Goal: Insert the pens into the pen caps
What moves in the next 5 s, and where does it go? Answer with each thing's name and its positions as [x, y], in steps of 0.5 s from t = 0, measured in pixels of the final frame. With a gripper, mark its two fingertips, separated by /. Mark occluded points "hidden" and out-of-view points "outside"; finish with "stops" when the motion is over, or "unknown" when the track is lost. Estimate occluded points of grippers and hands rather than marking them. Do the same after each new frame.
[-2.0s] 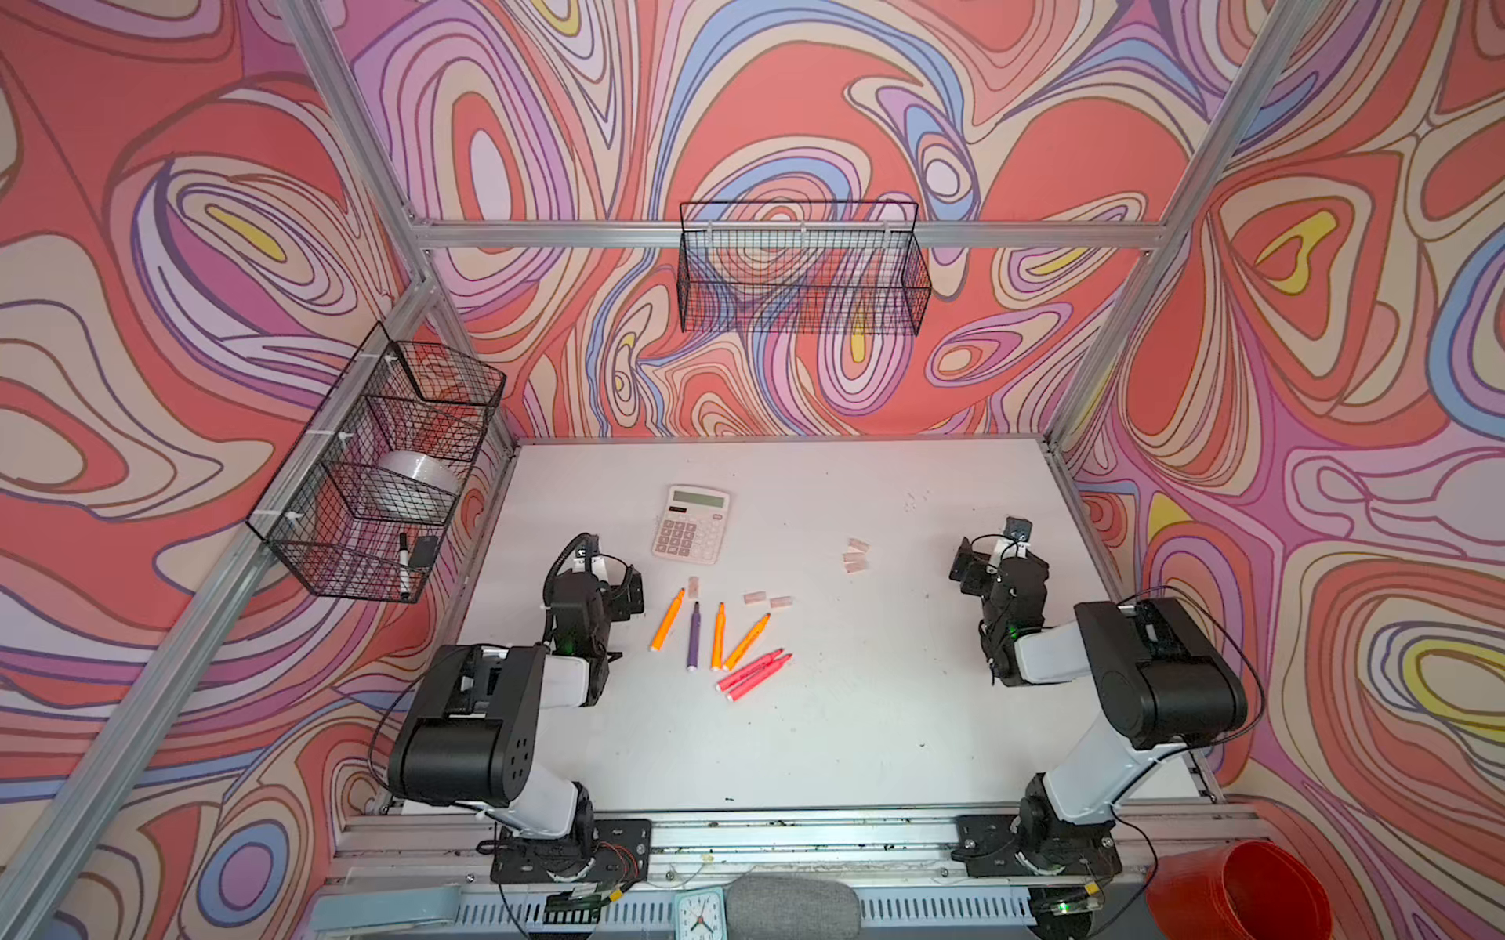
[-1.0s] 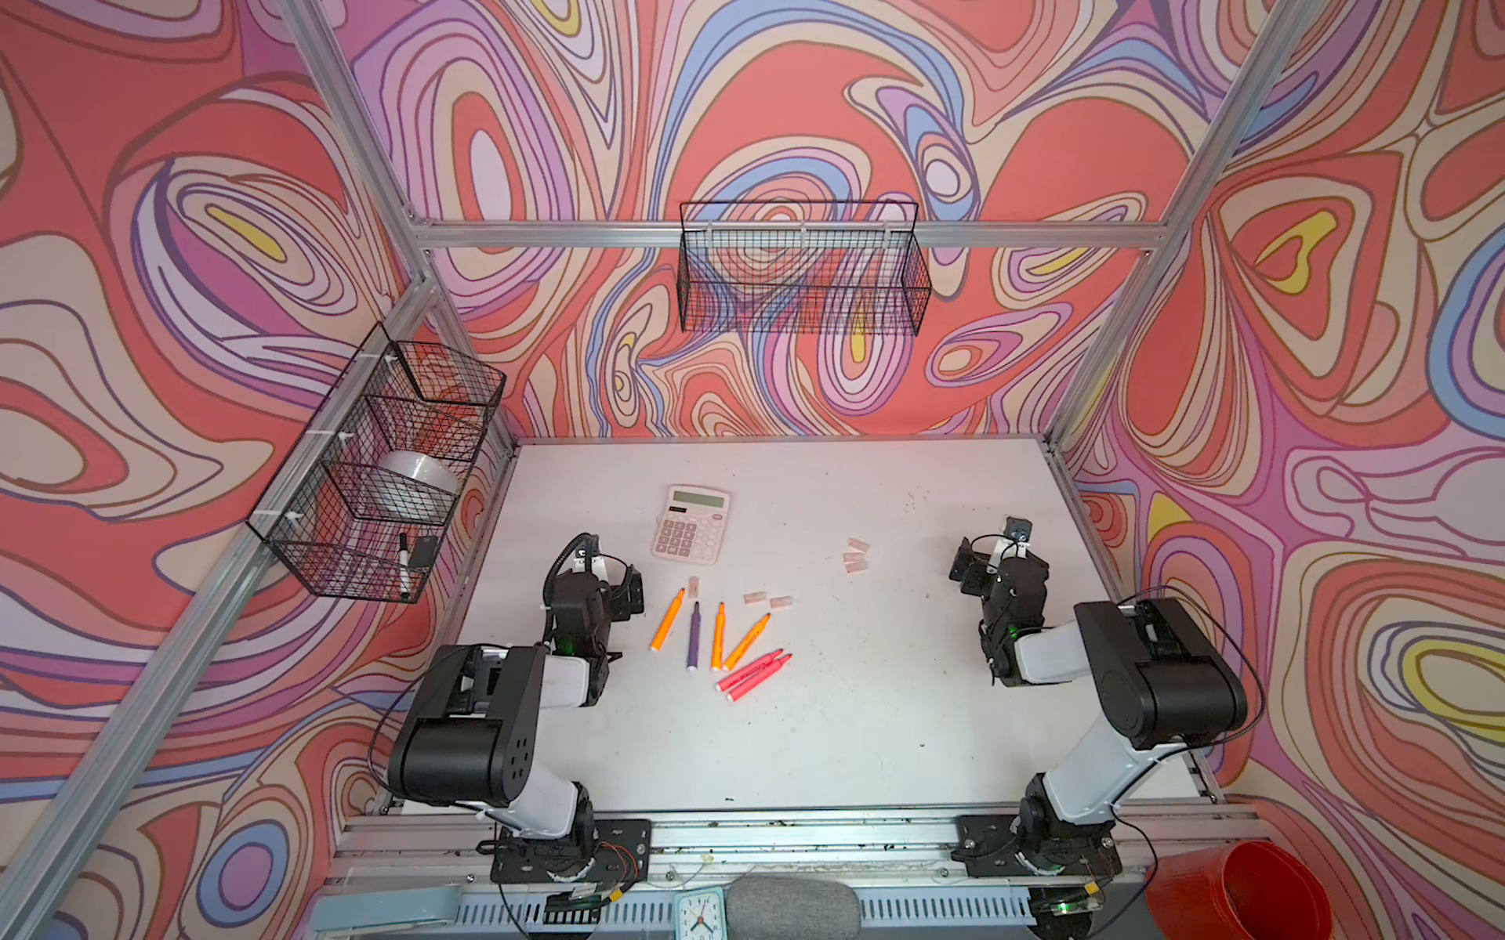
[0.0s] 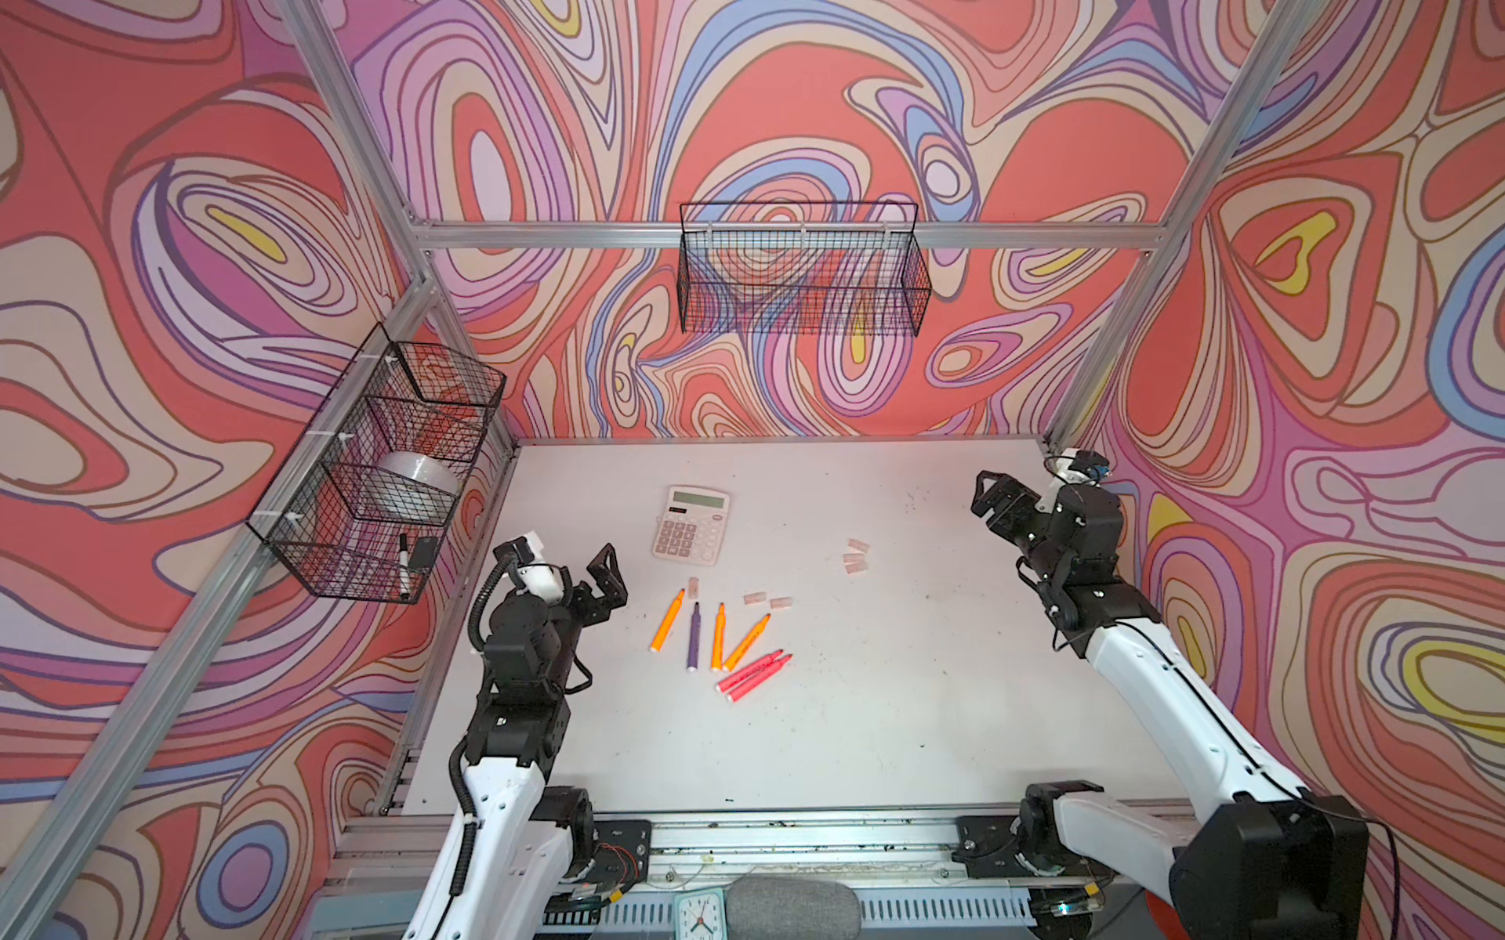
pink highlighter pen: [760, 677] [760, 677] [760, 677] [760, 677] [760, 677] hidden hidden hidden [821, 613] [811, 604] [811, 605]
robot's left gripper: [553, 566]/[610, 548] [645, 574]/[677, 558] [731, 654]/[764, 670] [738, 673]/[769, 691] [742, 679]/[771, 697] [744, 683]/[771, 701] [758, 685]/[772, 694] [767, 681]/[774, 685] [795, 649]/[802, 653] [806, 614]/[813, 618] [805, 610]/[812, 615]
robot's right gripper: [981, 474]/[1026, 502] [922, 504]/[954, 523] [920, 534]/[943, 550] [926, 547]/[948, 562] [916, 550]/[938, 564] [915, 552]/[937, 565] [912, 554]/[931, 566] [924, 543]/[941, 557] [938, 547]/[953, 560] [860, 564]/[878, 572] [817, 579]/[833, 581]

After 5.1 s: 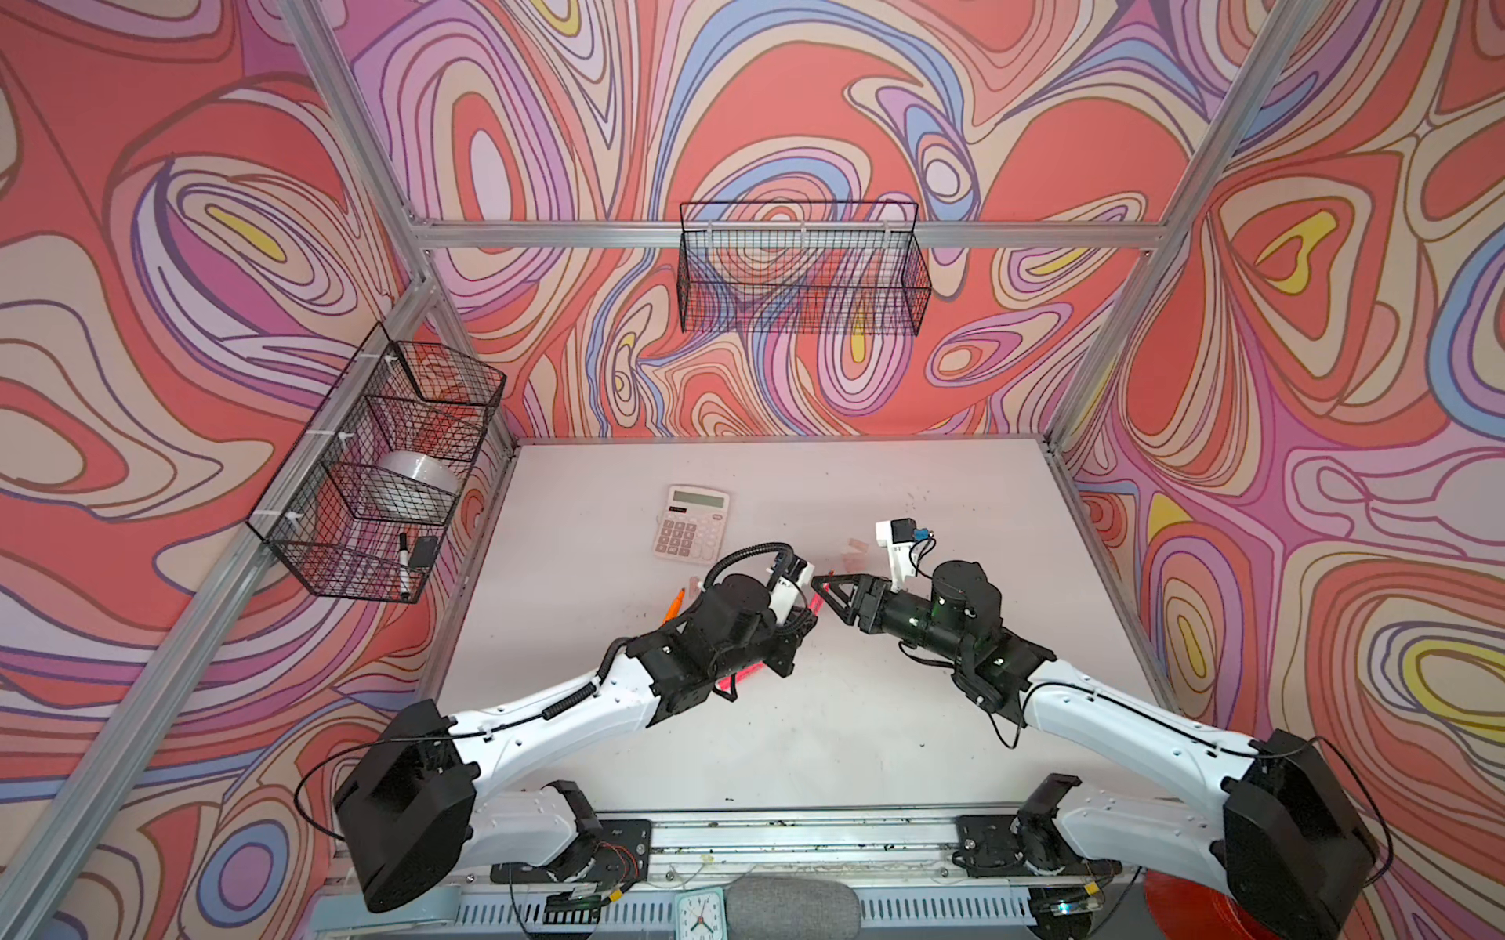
pink highlighter pen: [811, 606] [814, 602] [818, 597] [808, 602] [797, 606] [788, 611] [757, 600] [711, 582] stops
robot's left gripper: [808, 614]/[814, 619] [810, 617]/[816, 622] [809, 614]/[816, 619] [783, 602]/[813, 617] [783, 615]/[811, 634] [793, 625]/[798, 630] [768, 612]/[776, 615] [720, 596]/[727, 596] [735, 601]/[742, 602] stops
robot's right gripper: [814, 580]/[828, 581] [803, 584]/[816, 584] [797, 591]/[805, 592] [791, 591]/[796, 590] [772, 602]/[776, 601] [764, 606]/[768, 605] [762, 607]/[788, 601] [765, 585]/[802, 584] [769, 600]/[805, 597] [781, 603]/[816, 601] [816, 602]/[846, 603]

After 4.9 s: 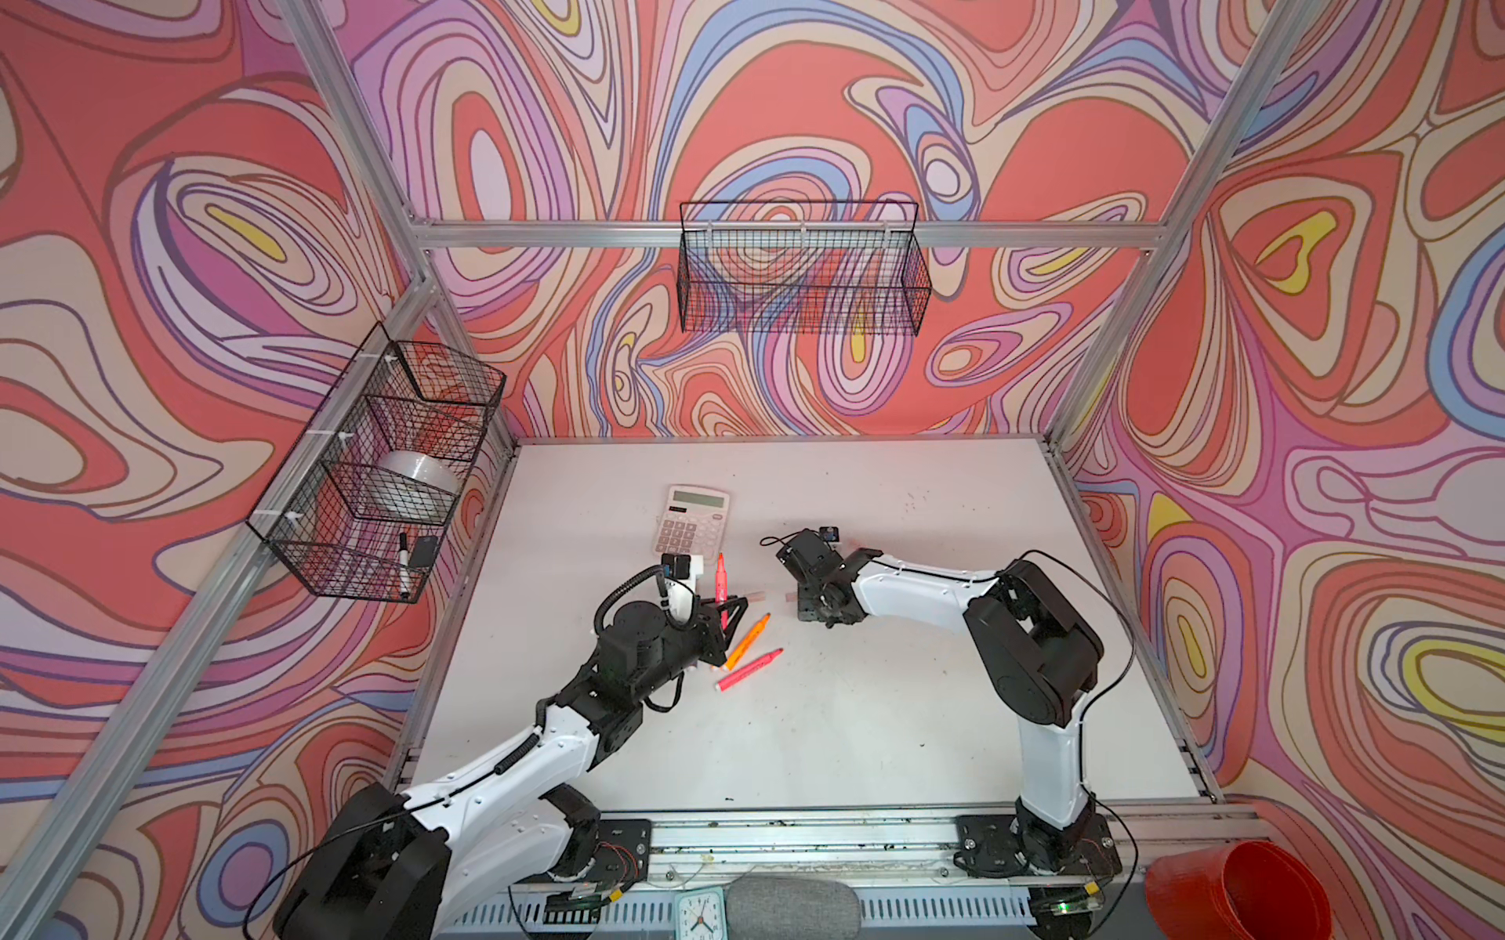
pink highlighter pen: [720, 583] [722, 583] [722, 585] [722, 585] [722, 585] [722, 585] [722, 586] [722, 587] [724, 587] [739, 593] [768, 613]
robot's left gripper: [739, 601]/[745, 602] [740, 601]/[746, 602] [740, 601]/[746, 603] [740, 601]/[746, 603] [740, 601]/[746, 603] [740, 601]/[746, 603] [742, 600]/[748, 602] [741, 603]/[747, 605] [741, 602]/[747, 604] [762, 612]/[768, 615] [795, 610]/[800, 615]
robot's right gripper: [811, 603]/[841, 603] [811, 594]/[838, 596] [789, 577]/[813, 578] [778, 576]/[810, 576] [777, 593]/[810, 592] [784, 602]/[808, 601] [780, 596]/[796, 595] [780, 593]/[791, 593] [784, 593]/[789, 593] [835, 579]/[841, 580] [883, 538]/[889, 538]

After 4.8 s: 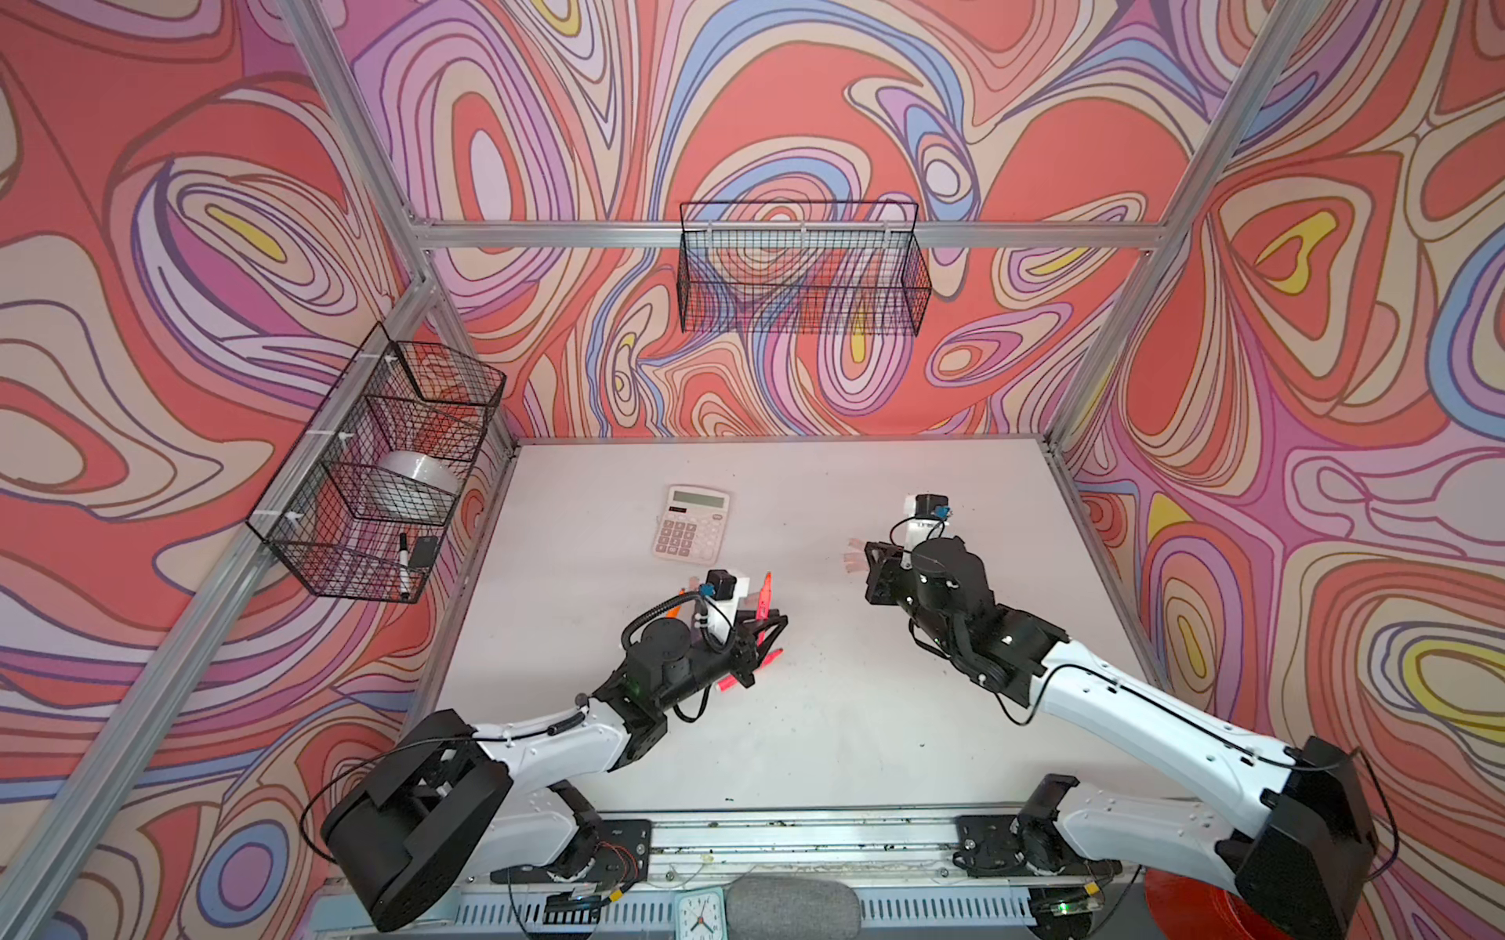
pink highlighter pen: [762, 604] [778, 627] [773, 640] [764, 632] stops
translucent pink pen cap: hidden hidden hidden hidden hidden [769, 592] [767, 607] [759, 607] [762, 620] stops
robot's left gripper: [781, 616]/[786, 620] [799, 622]/[804, 630] [808, 639]/[812, 649] [789, 624]/[794, 632] stops
robot's right gripper: [869, 546]/[874, 546] [873, 518]/[878, 517] [830, 526]/[833, 521] [789, 576]/[791, 570] [769, 582]/[770, 576] [767, 580]/[768, 574] [765, 597]/[766, 591] [760, 623]/[769, 598] [770, 610]/[792, 571] [751, 594]/[772, 569] [753, 603]/[765, 586]

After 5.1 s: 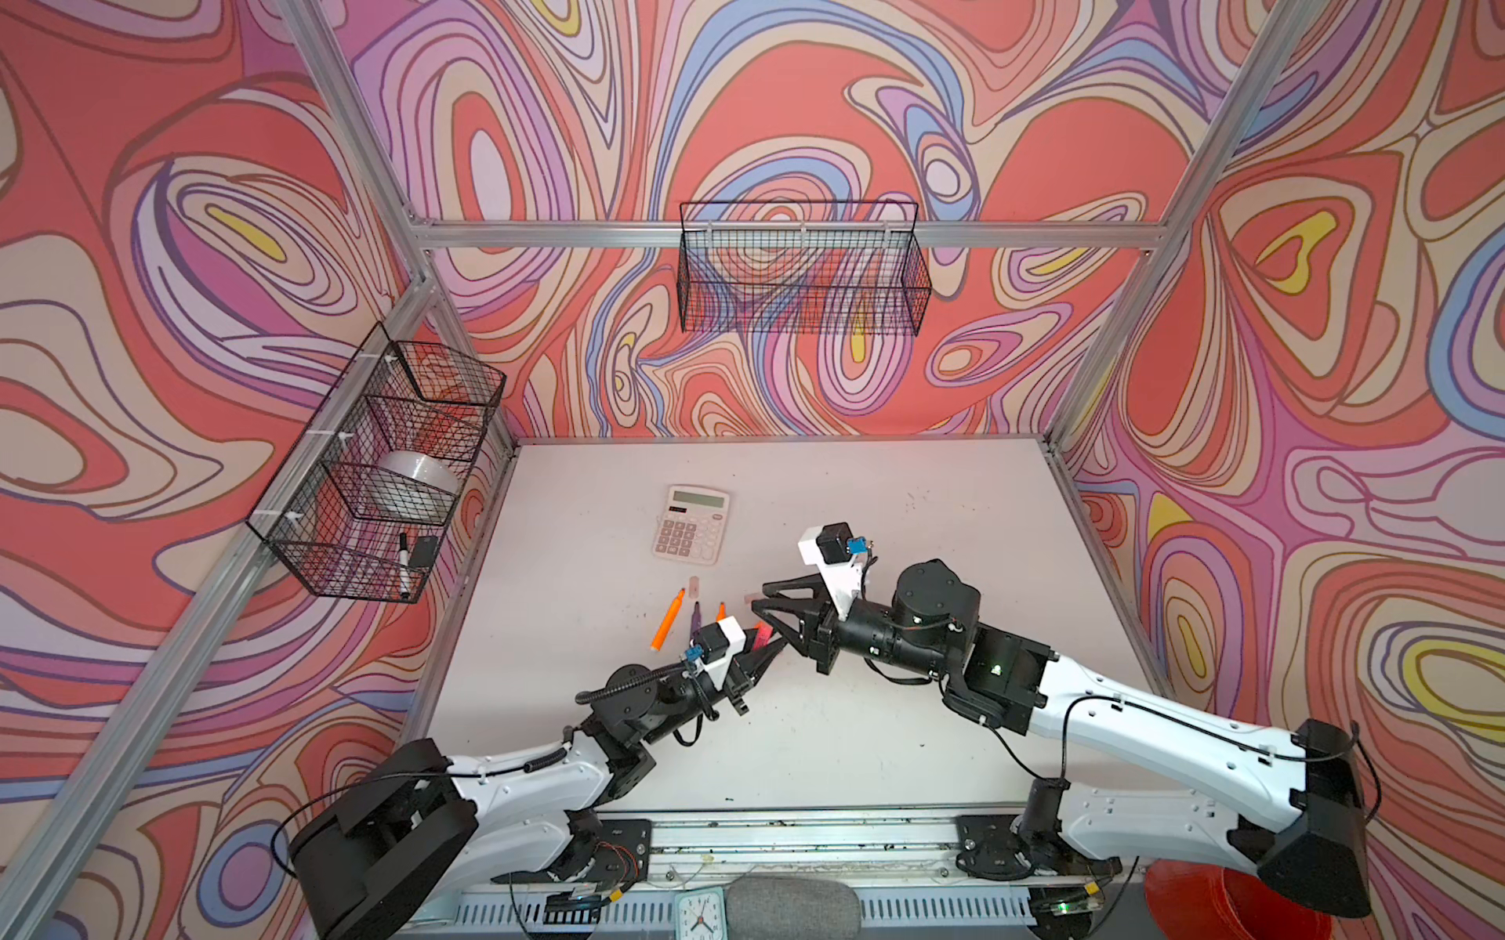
pink highlighter pen: [760, 637] [757, 637] [769, 617] [766, 598] [755, 596] [633, 501] [696, 555] [736, 653] [750, 665] [756, 660] [761, 654]
translucent pink pen cap: [764, 623] [762, 623] [780, 603] [776, 584] hidden [607, 489] [684, 531] [736, 630] [755, 646] [761, 641] [767, 635]
robot's left gripper: [784, 628]/[790, 637] [780, 625]/[786, 634] [794, 595]/[800, 604] [791, 578]/[797, 586] [779, 578]/[785, 586] [674, 469]/[683, 474] [733, 550]/[739, 557] [763, 657]/[768, 664] [774, 676]/[779, 682] [782, 675]/[786, 682] [780, 661]/[785, 668]
robot's right gripper: [754, 604]/[763, 591] [752, 603]/[755, 599] [780, 576]/[784, 573] [768, 562]/[773, 559] [756, 572]/[761, 569] [774, 738]/[774, 738] [761, 677]/[782, 657] [763, 662]/[782, 637] [758, 644]/[771, 630] [756, 631]/[760, 627] [762, 622]/[766, 619]

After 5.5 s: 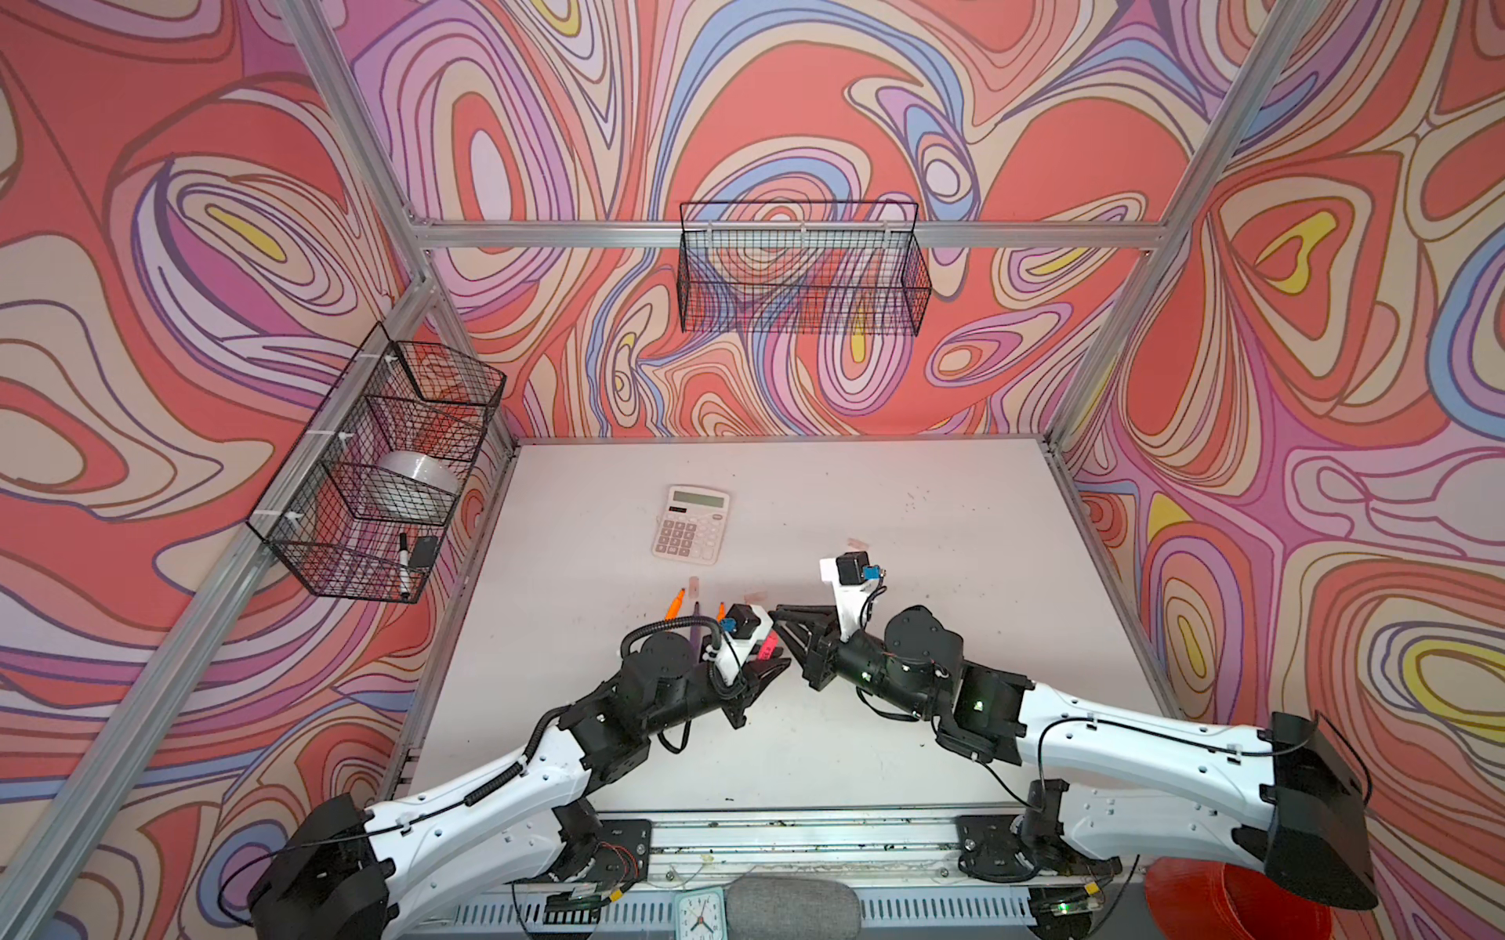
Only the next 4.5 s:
pink highlighter pen: [767, 649] [765, 619] [760, 614] [753, 629] [785, 643] [870, 634] [926, 630] stops
translucent pink pen cap: [774, 630] [775, 604] hidden hidden [804, 672] [866, 659] [926, 660] stops
robot's left gripper: [783, 652]/[789, 660] [779, 616]/[785, 624] [784, 616]/[788, 623] [777, 623]/[780, 631] [715, 592]/[760, 628] [688, 576]/[741, 566] [700, 603]/[756, 594] [717, 599]/[774, 588] [718, 599]/[785, 597] [702, 651]/[754, 666]
robot's right gripper: [770, 616]/[774, 614] [770, 592]/[774, 589] [765, 591]/[769, 588] [763, 596]/[767, 593] [785, 620]/[790, 618] [887, 579]/[892, 579] [919, 599]/[924, 599] [917, 600]/[949, 603] [930, 541]/[974, 552] [904, 556]/[933, 568]

